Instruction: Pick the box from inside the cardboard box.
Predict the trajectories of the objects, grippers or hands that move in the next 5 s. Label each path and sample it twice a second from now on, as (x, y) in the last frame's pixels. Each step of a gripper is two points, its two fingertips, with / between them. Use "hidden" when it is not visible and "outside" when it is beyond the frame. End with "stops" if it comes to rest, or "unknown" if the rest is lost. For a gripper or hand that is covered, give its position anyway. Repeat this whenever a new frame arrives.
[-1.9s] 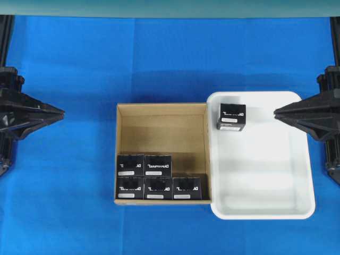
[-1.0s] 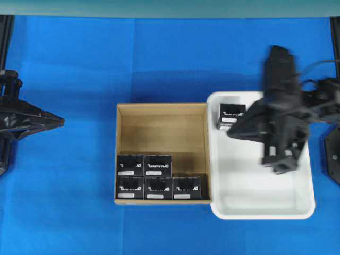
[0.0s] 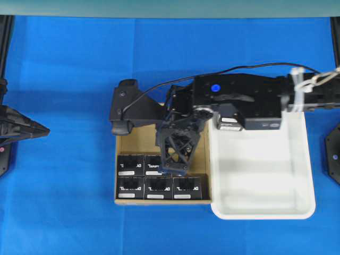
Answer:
small black box with white label: (158, 166) (158, 166) (158, 166) (158, 166) (158, 166) (158, 166) (159, 160) (160, 148) (162, 138) stops
robot's right gripper: (161, 147)/(161, 146) (162, 154)/(162, 142) (157, 168)/(156, 133) (151, 182)/(151, 148) (151, 179)/(151, 146) (152, 179)/(152, 145) (154, 170)/(155, 137) (155, 156)/(156, 124) (156, 143)/(158, 112) (155, 141)/(156, 110) (153, 135)/(155, 101)

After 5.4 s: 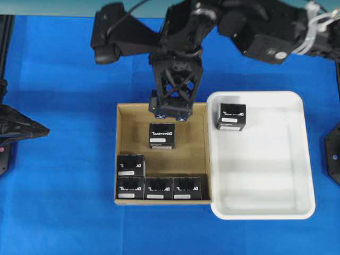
small black box with white label: (162, 136) (162, 136) (162, 136) (162, 136) (162, 136) (162, 136) (162, 136) (162, 136) (164, 129) (188, 107) (233, 94)
robot's right gripper: (157, 118)/(158, 77) (152, 112)/(153, 70) (156, 117)/(158, 76) (158, 136)/(160, 101) (162, 145)/(162, 111) (161, 152)/(160, 119) (159, 157)/(158, 125) (159, 150)/(158, 131) (160, 147)/(159, 127) (181, 116)/(181, 92) (231, 111)/(230, 86)

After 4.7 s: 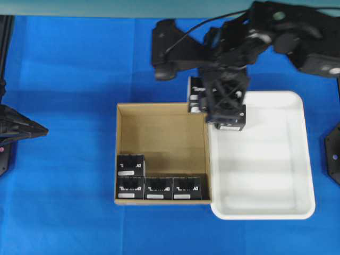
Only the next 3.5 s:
small black box with white label: (203, 95) (252, 93) (280, 106) (272, 112) (265, 116) (260, 117) stops
robot's right gripper: (200, 112)/(199, 87) (249, 108)/(249, 84) (278, 119)/(278, 97) (273, 127)/(273, 107) (262, 129)/(261, 110) (256, 130)/(255, 110) (253, 129)/(253, 109) (254, 135)/(253, 104)

